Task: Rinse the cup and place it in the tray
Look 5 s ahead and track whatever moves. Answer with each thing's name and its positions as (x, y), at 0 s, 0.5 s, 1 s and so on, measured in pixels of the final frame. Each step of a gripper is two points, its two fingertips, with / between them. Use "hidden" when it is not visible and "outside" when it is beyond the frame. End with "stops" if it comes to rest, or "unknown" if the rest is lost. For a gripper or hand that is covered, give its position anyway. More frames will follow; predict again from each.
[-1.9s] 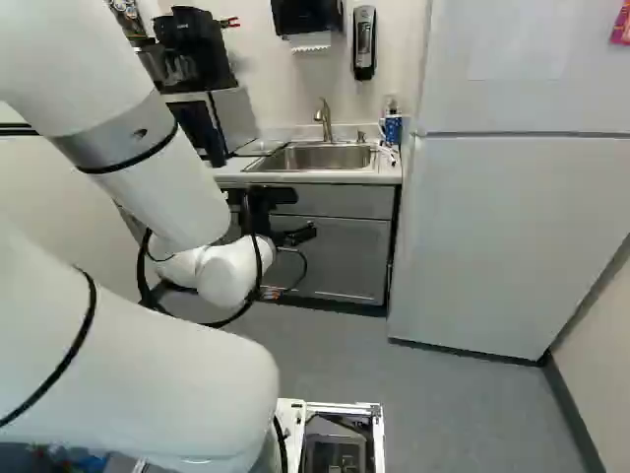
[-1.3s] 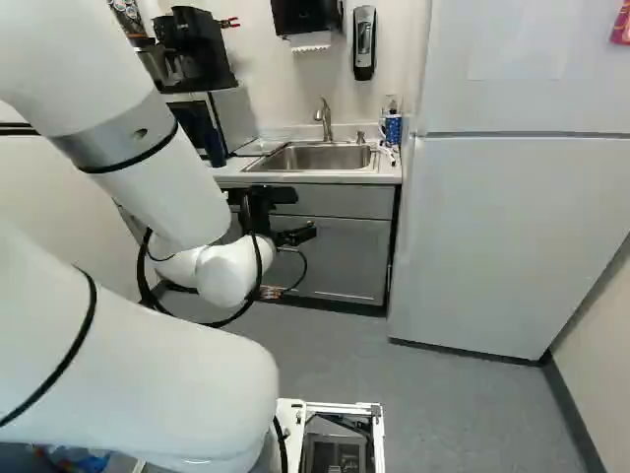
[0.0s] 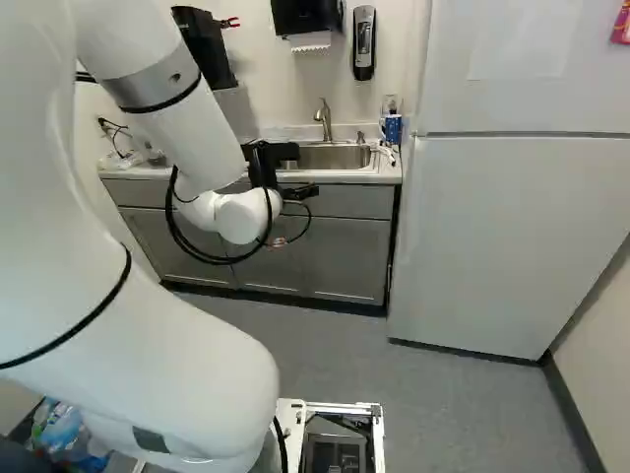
black two-finger gripper: (270, 188)/(317, 189) (270, 178)/(317, 178) (270, 167)/(317, 167) (270, 157)/(317, 157) (270, 147)/(317, 146) (270, 138)/(317, 136) (270, 130)/(317, 128) (270, 123)/(317, 121) (270, 116)/(317, 114) (270, 106)/(317, 104) (269, 101)/(316, 98)

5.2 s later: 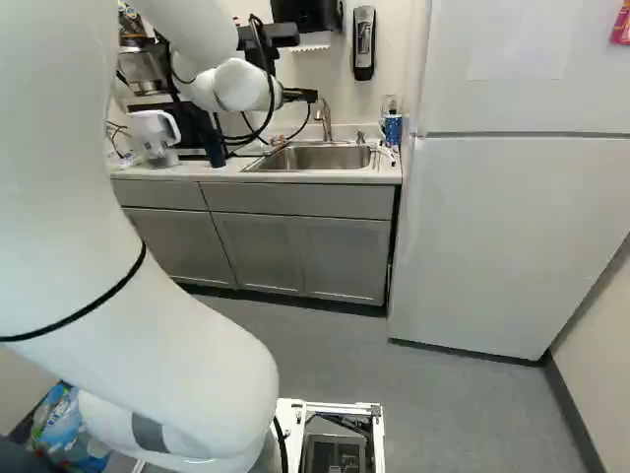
metal faucet handle: (325, 105) (322, 105) (331, 106) (349, 107) (368, 106) (374, 109) (376, 110) (374, 112) (371, 115) stops

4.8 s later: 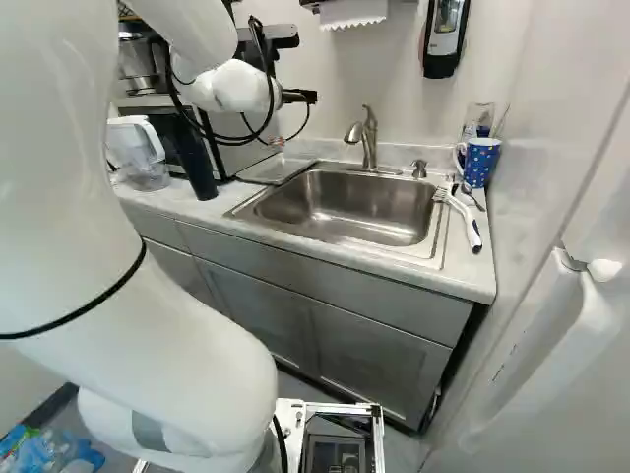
black two-finger gripper: (269, 99)/(316, 97) (272, 99)/(319, 97) (281, 99)/(328, 97) (293, 100)/(340, 99) (303, 102)/(349, 102) (311, 105)/(356, 105) (319, 106)/(363, 106) (326, 105)/(369, 105) (329, 106)/(371, 106) (329, 101)/(372, 100) (331, 95)/(373, 94)

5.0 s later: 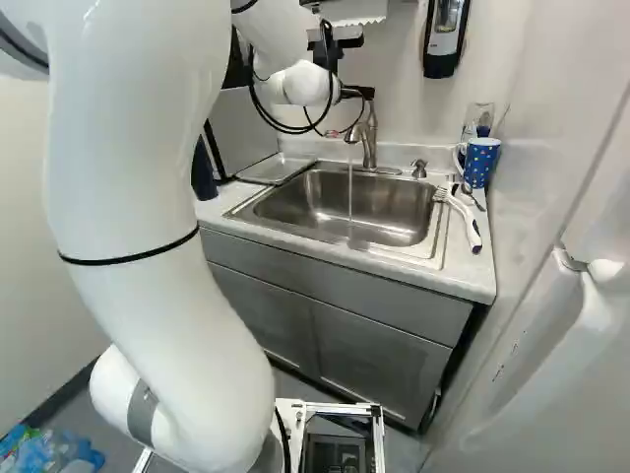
black two-finger gripper: (331, 95)/(373, 94) (333, 94)/(374, 93) (334, 94)/(374, 93) (325, 95)/(367, 93) (311, 96)/(355, 95) (296, 105)/(342, 104) (286, 120)/(333, 119) (280, 139)/(330, 137) (277, 154)/(328, 155) (280, 165)/(332, 168) (287, 171)/(340, 176)

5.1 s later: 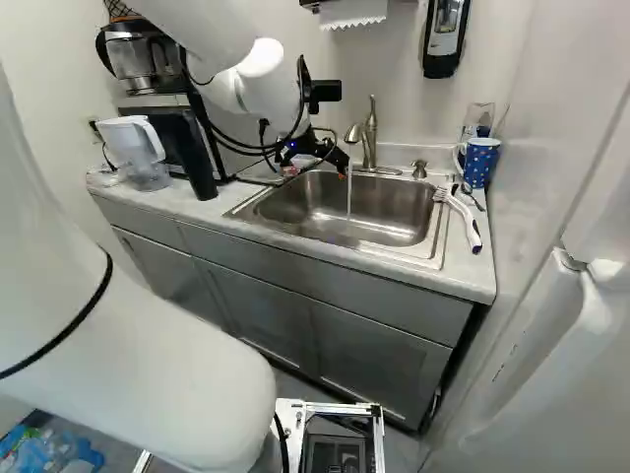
black two-finger gripper: (288, 171)/(342, 177) (297, 171)/(350, 178) (301, 171)/(354, 178) (295, 173)/(349, 179) (278, 174)/(333, 178) (260, 176)/(316, 178) (244, 176)/(300, 178) (227, 177)/(283, 177) (212, 178)/(268, 177) (196, 180)/(251, 176) (187, 180)/(243, 175)

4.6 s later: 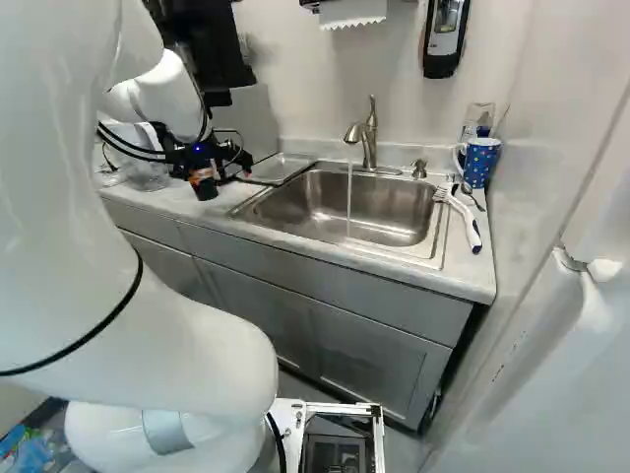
black two-finger gripper: (193, 180)/(248, 175) (186, 180)/(241, 175) (179, 180)/(235, 175) (172, 179)/(228, 174) (168, 173)/(222, 168) (170, 171)/(223, 166) (172, 169)/(224, 165) (177, 167)/(227, 162) stops

